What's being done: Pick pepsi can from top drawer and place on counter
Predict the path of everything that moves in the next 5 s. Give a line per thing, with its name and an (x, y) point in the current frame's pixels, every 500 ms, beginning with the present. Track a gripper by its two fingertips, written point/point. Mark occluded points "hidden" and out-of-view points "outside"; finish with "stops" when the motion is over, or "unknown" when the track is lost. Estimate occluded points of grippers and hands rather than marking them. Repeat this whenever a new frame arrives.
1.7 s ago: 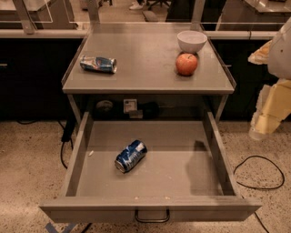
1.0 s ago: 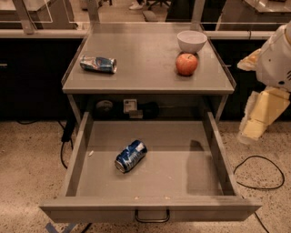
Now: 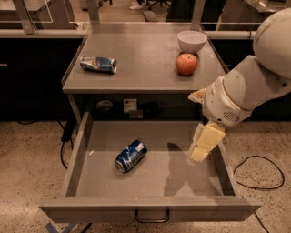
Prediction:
robot gripper: (189, 97)/(191, 163) (176, 102)/(173, 169) (171, 103)/(167, 170) (170, 102)/(167, 169) (170, 102)/(168, 167) (169, 99)/(167, 170) (162, 99)/(161, 174) (155, 99)/(158, 176) (150, 101)/(156, 177) (138, 106)/(147, 174) (130, 111)/(142, 174)

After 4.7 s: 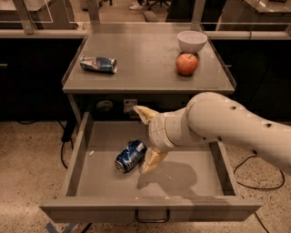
robot gripper: (134, 107)/(144, 173) (128, 114)/(141, 175) (122, 120)/(139, 177) (117, 125)/(137, 179) (114, 127)/(136, 180) (111, 129)/(134, 180) (110, 131)/(134, 180) (111, 132)/(135, 179) (113, 132)/(136, 179) (114, 143)/(129, 171) (115, 146)/(125, 167)

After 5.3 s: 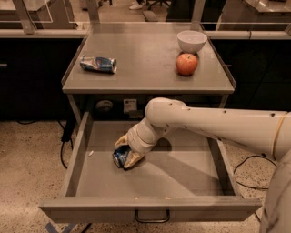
blue pepsi can: (128, 152) (128, 151) (128, 149) (126, 139) (124, 132) (122, 125) (121, 113) (118, 91) (116, 62) (115, 59) (114, 56)
robot gripper: (115, 146)/(125, 167) (115, 145)/(125, 166) (115, 143)/(126, 165) (112, 134)/(124, 156) (109, 127)/(122, 150) (107, 119)/(122, 143) (106, 107)/(122, 132) (102, 83)/(121, 111) (99, 54)/(120, 83) (98, 51)/(118, 78) (97, 48)/(117, 74)

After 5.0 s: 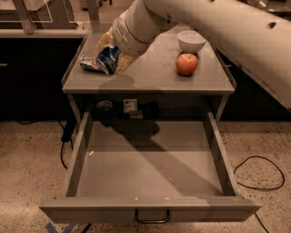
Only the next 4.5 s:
blue pepsi can: (114, 56) (119, 59) (124, 62) (128, 65) (130, 71) (130, 71) (130, 70) (130, 72) (131, 74) (131, 74)
robot gripper: (97, 48)/(117, 74) (103, 53)/(121, 77) (109, 57)/(125, 80) (114, 61)/(128, 83) (116, 66)/(129, 86) (117, 66)/(129, 86) (116, 64)/(129, 86) (114, 54)/(135, 91) (114, 43)/(143, 96) (115, 41)/(144, 95)

